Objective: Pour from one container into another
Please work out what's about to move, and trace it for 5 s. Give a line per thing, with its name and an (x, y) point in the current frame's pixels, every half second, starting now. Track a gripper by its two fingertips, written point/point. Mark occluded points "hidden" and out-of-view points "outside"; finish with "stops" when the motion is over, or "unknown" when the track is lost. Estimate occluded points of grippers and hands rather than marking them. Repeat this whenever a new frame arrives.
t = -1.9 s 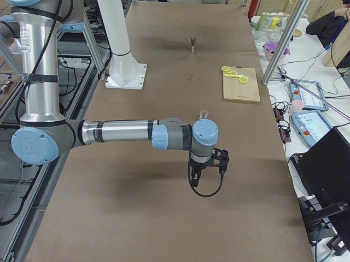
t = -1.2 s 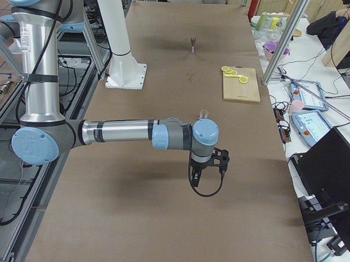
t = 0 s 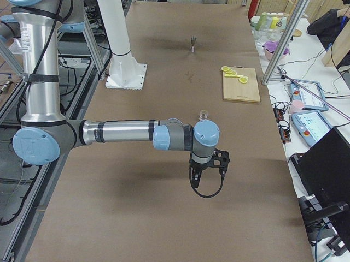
robot's left gripper: outside outside outside outside outside outside outside outside outside/(197, 1) (210, 2)/(203, 6) (219, 0)/(211, 6)
robot's right gripper: (198, 165)/(195, 184) (197, 166)/(194, 185) (198, 166)/(194, 185) (206, 157)/(204, 175) (213, 135)/(218, 152) (208, 118)/(216, 132) (208, 118)/(219, 130) (206, 115)/(219, 124) (202, 119)/(216, 125) (195, 116)/(210, 121) (194, 119)/(208, 125)

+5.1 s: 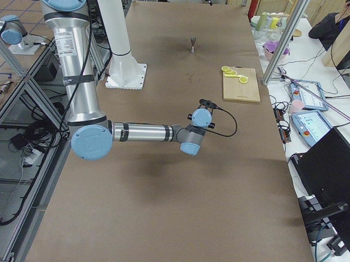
robot's left gripper: (219, 1)/(211, 6) (218, 9)/(209, 16) (208, 14)/(199, 21) (202, 11)/(194, 19) (201, 11)/(194, 18) (200, 12)/(192, 19) (194, 19)/(186, 25) (185, 25)/(180, 31) (182, 27)/(178, 33) (182, 32)/(180, 39) (183, 34)/(182, 39)
robot's right gripper: (194, 120)/(209, 125) (201, 119)/(216, 123) (198, 117)/(213, 120) (196, 120)/(211, 122) (198, 119)/(212, 121) (197, 117)/(211, 119) (197, 118)/(211, 119) (197, 117)/(211, 118) (197, 116)/(210, 118) stops

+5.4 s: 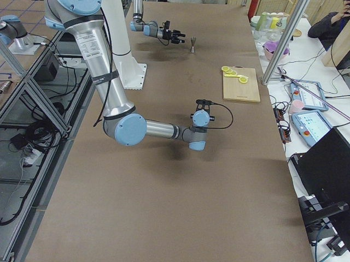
metal jigger: (193, 45) (193, 45) (193, 45) (193, 45) (193, 45) (195, 44) (196, 44) (200, 45) (205, 46) hidden hidden
robot's left gripper: (185, 37)/(185, 42) (190, 40)/(190, 45) (194, 41)/(194, 46) (195, 42)/(196, 47) (196, 44)/(197, 47) (197, 44)/(197, 45) (198, 44)/(198, 45) (204, 47)/(204, 48) (209, 49)/(209, 51) (215, 51)/(214, 54) (215, 55)/(214, 57)
robot's right gripper: (200, 117)/(207, 118) (201, 115)/(208, 116) (205, 113)/(213, 114) (211, 108)/(219, 109) (213, 105)/(221, 105) (216, 98)/(225, 99) (218, 94)/(226, 95) (219, 89)/(227, 90) (216, 79)/(225, 80) (209, 71)/(217, 73) (201, 69)/(209, 70)

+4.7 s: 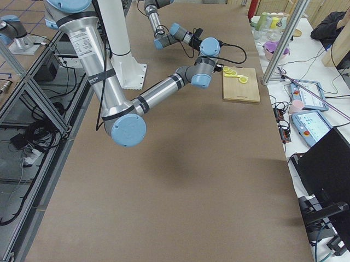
small clear glass cup: hidden hidden (206, 66) (214, 62) (216, 59) (217, 56) (211, 55) (206, 54) (203, 55) (201, 58) (200, 59)
robot's left gripper: (216, 53)/(214, 56) (215, 56)/(214, 58) (213, 57)/(212, 60) (212, 58)/(210, 60) (211, 58)/(209, 60) (206, 59)/(205, 62) (205, 61)/(203, 63) (205, 62)/(203, 64) (203, 64)/(202, 66) stops
robot's right gripper: (206, 70)/(214, 71) (199, 68)/(208, 69) (202, 69)/(210, 69) (210, 65)/(218, 65) (212, 63)/(220, 63) (213, 60)/(220, 60) (210, 59)/(218, 59) (202, 55)/(210, 55) (197, 60)/(205, 59) (195, 64)/(202, 64) (194, 63)/(201, 64)

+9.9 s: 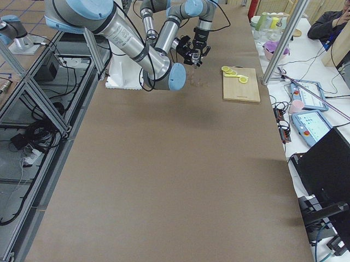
small clear glass cup: (195, 56) (196, 56) (198, 55) (201, 58) (205, 61) (207, 66) (207, 74) (206, 82) (206, 91) (205, 101) hidden
metal jigger: (198, 61) (197, 61) (196, 61) (196, 59) (196, 57) (196, 53) (196, 45) (195, 36) (195, 30) stops
robot's left gripper: (202, 64)/(200, 66) (201, 64)/(199, 66) (200, 64)/(198, 66) (200, 63)/(198, 65) (200, 61)/(198, 63) (202, 55)/(200, 57) (203, 45)/(201, 47) (200, 37)/(198, 38) (198, 32)/(197, 34) stops
robot's right gripper: (191, 61)/(198, 63) (192, 60)/(199, 62) (192, 60)/(200, 61) (197, 61)/(205, 62) (201, 65)/(209, 65) (204, 71)/(212, 71) (203, 78)/(211, 78) (202, 85)/(211, 85) (202, 93)/(211, 94) (204, 103)/(211, 105) (199, 109)/(207, 110)

